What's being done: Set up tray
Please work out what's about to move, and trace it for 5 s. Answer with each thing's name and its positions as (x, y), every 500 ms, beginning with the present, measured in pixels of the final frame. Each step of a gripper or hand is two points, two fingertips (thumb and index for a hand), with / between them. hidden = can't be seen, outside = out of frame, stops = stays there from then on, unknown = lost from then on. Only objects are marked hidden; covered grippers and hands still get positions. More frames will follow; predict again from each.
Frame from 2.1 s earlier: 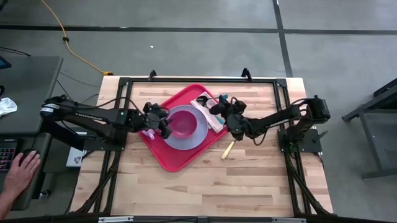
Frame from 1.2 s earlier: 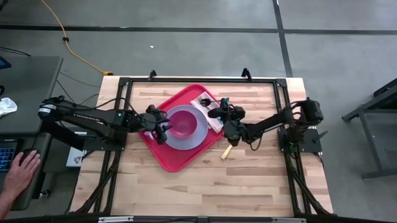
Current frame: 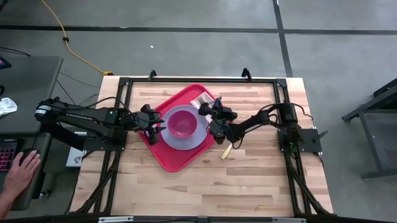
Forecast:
teal-handled spoon: (215, 112) (214, 113) (210, 112) (205, 110) stops
robot's right gripper: (217, 98)/(217, 98) (217, 98)/(217, 98) (211, 100)/(211, 100) (205, 104)/(205, 104) (203, 105)/(203, 105) (202, 106)/(203, 106) (205, 103)/(207, 103) (197, 107)/(198, 106) (199, 109)/(200, 108) (206, 111)/(206, 111) (205, 108)/(205, 108)

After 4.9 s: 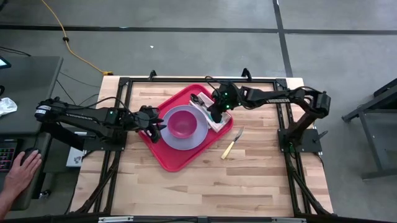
robot's left gripper: (163, 121)/(166, 126) (165, 120)/(168, 125) (171, 121)/(173, 127) (175, 126)/(175, 132) stops

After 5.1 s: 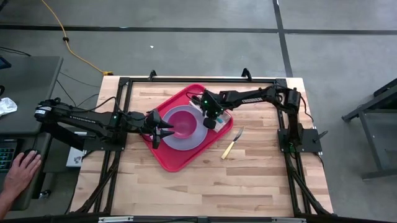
human hand: (22, 154)/(34, 151) (22, 153)/(35, 151) (23, 153)/(36, 151) (23, 154)/(36, 152) (23, 154)/(37, 152) (23, 154)/(37, 152) (23, 153)/(37, 151) (24, 157)/(37, 157) (24, 167)/(37, 167) (19, 170)/(31, 169) outside
robot's right gripper: (209, 118)/(209, 118) (210, 120)/(210, 120) (212, 123)/(212, 123) (212, 123)/(212, 123) (212, 119)/(212, 117) (208, 114)/(209, 111) (208, 113)/(209, 109) (207, 116)/(207, 112) (207, 118)/(207, 115) (206, 119)/(207, 116) (205, 121)/(206, 118)

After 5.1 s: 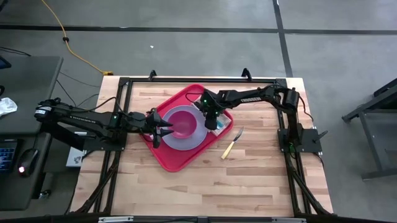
robot's right gripper: (205, 120)/(206, 117) (203, 119)/(204, 116) (203, 119)/(204, 115) (203, 120)/(203, 117) (205, 118)/(205, 115) (204, 120)/(205, 117) (207, 122)/(207, 119) (206, 123)/(207, 120) (207, 124)/(207, 119) (205, 120)/(205, 114) (210, 113)/(211, 108)

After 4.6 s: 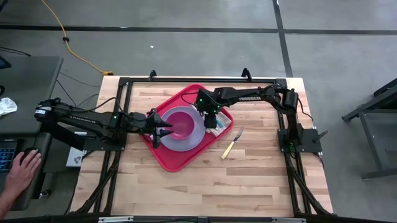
robot's left gripper: (172, 126)/(173, 132) (172, 126)/(173, 132) (172, 126)/(173, 132) (172, 127)/(173, 134) (171, 130)/(172, 136) (170, 130)/(171, 136) (169, 134)/(169, 140) (170, 135)/(169, 141) (171, 136)/(170, 143) stops
robot's right gripper: (205, 118)/(206, 113) (212, 114)/(213, 108) (225, 119)/(228, 114) (232, 122)/(235, 117) (230, 128)/(234, 123) (227, 140)/(232, 138) (226, 147)/(232, 147) (229, 146)/(235, 146) (228, 149)/(233, 149) (228, 150)/(233, 150) (231, 150)/(234, 150)

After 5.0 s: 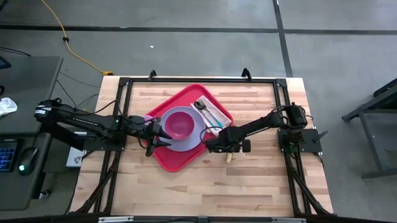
yellow-handled knife: (233, 144) (233, 144) (235, 144) (235, 144) (235, 141) (228, 124) (220, 107) (215, 105) (215, 108) stops
robot's left gripper: (172, 139)/(171, 145) (172, 140)/(171, 147) (169, 139)/(166, 146) (155, 133)/(152, 140) (151, 133)/(148, 140) (152, 132)/(149, 139) (152, 132)/(149, 138) (153, 128)/(151, 135) (153, 129)/(151, 135) (156, 131)/(155, 137) (157, 131)/(156, 137)
robot's right gripper: (231, 150)/(234, 150) (233, 151)/(235, 151) (235, 150)/(236, 150) (235, 150)/(236, 150) (236, 147)/(237, 147) (228, 132)/(229, 131) (221, 111)/(223, 110) (216, 112)/(217, 111) (215, 113)/(216, 112) stops

